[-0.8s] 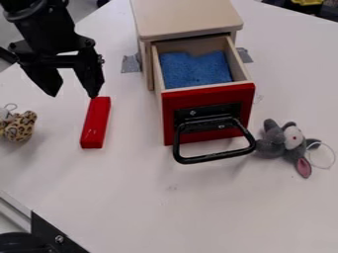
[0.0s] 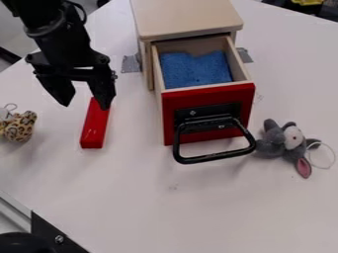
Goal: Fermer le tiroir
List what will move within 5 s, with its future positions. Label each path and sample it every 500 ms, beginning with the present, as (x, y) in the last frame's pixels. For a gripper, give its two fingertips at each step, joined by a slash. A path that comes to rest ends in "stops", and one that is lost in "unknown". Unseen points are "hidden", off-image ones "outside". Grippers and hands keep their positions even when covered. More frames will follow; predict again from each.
wooden drawer with red front: (203, 98) (203, 98) (203, 98) (203, 98) (203, 98) (203, 98) (203, 98) (203, 98) (203, 98) (199, 89) (198, 85)
black robot gripper: (67, 106)/(105, 110) (86, 124)/(123, 136) (105, 143)/(141, 163) (128, 162)/(158, 193) (153, 183)/(173, 225) (172, 184)/(188, 226) (193, 179)/(209, 221) (203, 178)/(219, 219) (202, 178)/(221, 215) (194, 153)/(216, 182) (185, 128)/(209, 153)

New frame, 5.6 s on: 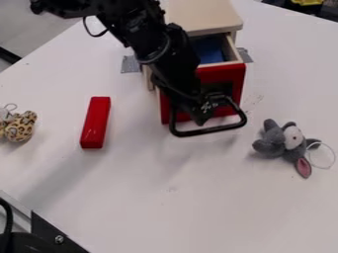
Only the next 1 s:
wooden drawer with red front: (199, 83) (198, 75) (198, 71)
black robot gripper: (177, 103)/(200, 125) (176, 92)/(199, 112) (177, 85)/(201, 102)

